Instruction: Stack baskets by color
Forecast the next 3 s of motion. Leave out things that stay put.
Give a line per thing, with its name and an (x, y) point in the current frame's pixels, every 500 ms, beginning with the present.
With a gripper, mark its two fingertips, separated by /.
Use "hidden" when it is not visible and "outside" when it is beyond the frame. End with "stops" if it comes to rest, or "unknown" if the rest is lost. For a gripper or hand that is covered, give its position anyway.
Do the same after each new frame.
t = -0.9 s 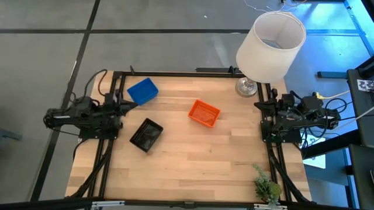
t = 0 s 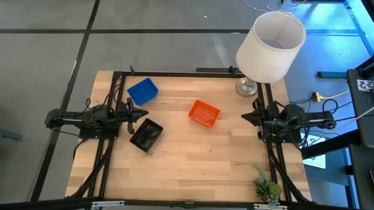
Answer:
robot's right gripper: (242, 116)/(242, 116) (238, 125)/(238, 125) stops

